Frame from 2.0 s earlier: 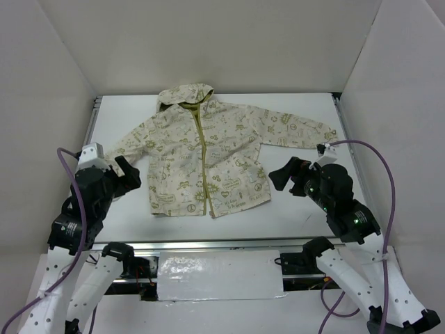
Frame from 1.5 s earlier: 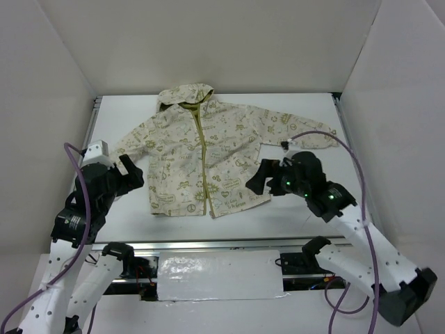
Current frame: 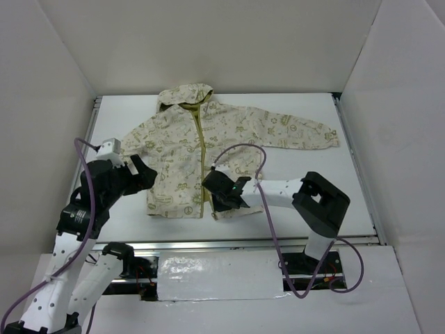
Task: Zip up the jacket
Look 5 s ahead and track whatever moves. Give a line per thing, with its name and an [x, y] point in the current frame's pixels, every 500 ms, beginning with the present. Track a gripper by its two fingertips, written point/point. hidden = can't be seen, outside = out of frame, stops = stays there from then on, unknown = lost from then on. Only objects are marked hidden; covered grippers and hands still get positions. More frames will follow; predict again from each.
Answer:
cream printed hooded jacket: [204, 152] [203, 155] [202, 156] [202, 157] [202, 158] [201, 159] stops
robot's left gripper: [136, 177]/[157, 172] [195, 201]/[205, 199] [206, 196]/[212, 195] [212, 196]/[212, 196] stops
robot's right gripper: [218, 208]/[218, 208] [215, 198]/[215, 198] [214, 199]/[214, 199] [214, 200]/[214, 200] [213, 208]/[222, 205] [212, 210]/[218, 207] [209, 210]/[211, 209] stops

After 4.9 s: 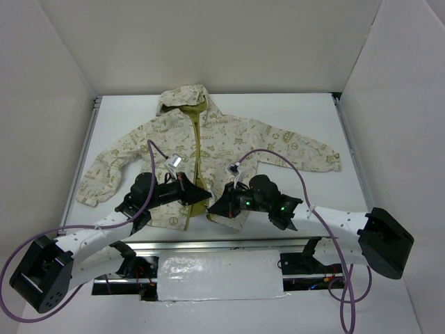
robot's left gripper: [211, 193]/[211, 193] [192, 188]/[206, 188] [173, 221]/[190, 219] [170, 222]/[185, 222] [172, 224]/[187, 223] [172, 224]/[189, 223] [169, 224]/[186, 223] [170, 225]/[184, 224] [180, 222]/[180, 222] [195, 213]/[195, 213] [197, 203]/[197, 203]
robot's right gripper: [209, 210]/[209, 210] [211, 210]/[211, 210] [219, 207]/[219, 207] [222, 208]/[222, 208] [222, 209]/[222, 209] [222, 210]/[222, 210] [221, 211]/[221, 211] [221, 211]/[221, 211] [221, 211]/[221, 211] [220, 210]/[220, 210] [213, 207]/[213, 207]

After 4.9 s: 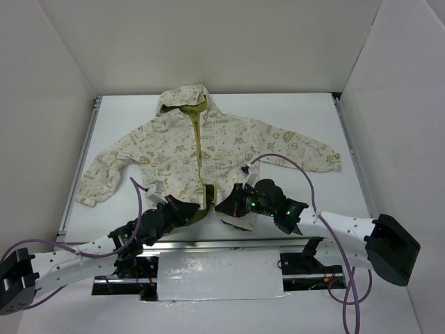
robot's left gripper: [198, 204]/[198, 204] [196, 195]/[196, 195] stops
robot's right gripper: [216, 207]/[216, 207] [211, 209]/[211, 209] [210, 207]/[210, 207] [210, 207]/[210, 207] [209, 205]/[209, 205] stops

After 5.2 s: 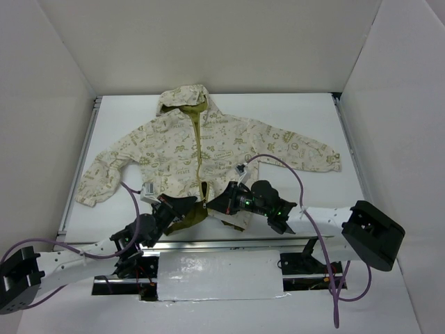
robot's left gripper: [195, 196]/[195, 196] [193, 196]/[193, 196] [194, 197]/[194, 197] [194, 197]/[194, 197] [194, 197]/[194, 197] [194, 198]/[194, 198] [197, 195]/[197, 195] [200, 200]/[200, 200] [203, 206]/[203, 206] [206, 208]/[206, 208] [205, 212]/[205, 212]

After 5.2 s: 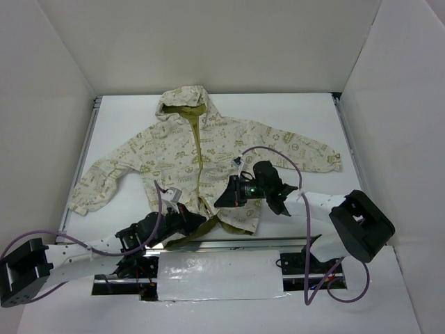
robot's right gripper: [214, 204]/[215, 204] [217, 199]/[222, 198] [214, 229]/[223, 229] [207, 227]/[215, 230] [206, 226]/[214, 230] [209, 224]/[216, 227] [212, 224]/[218, 226] [214, 225]/[217, 226] [217, 226]/[217, 226] [217, 225]/[217, 225] [216, 216]/[216, 216]

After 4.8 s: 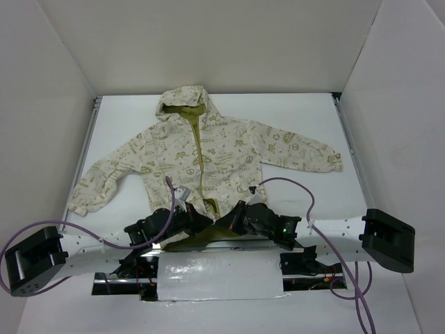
cream printed hooded jacket: [202, 168] [202, 168] [202, 168] [203, 169] [204, 171] [204, 171] [205, 171] [210, 169] [212, 167] stops
robot's left gripper: [212, 220]/[212, 220] [214, 219]/[214, 219] [214, 223]/[214, 223] [212, 228]/[212, 228] [212, 239]/[212, 239] [195, 217]/[212, 220] [190, 209]/[207, 206] [202, 205]/[215, 203] [213, 199]/[213, 199] stops
robot's right gripper: [217, 221]/[217, 221] [215, 208]/[215, 208] [213, 198]/[213, 198] [207, 178]/[207, 178] [208, 153]/[208, 153] [212, 187]/[216, 191] [217, 181]/[222, 184] [219, 183]/[224, 186] [217, 186]/[222, 189] [213, 177]/[219, 178] [213, 182]/[217, 182]

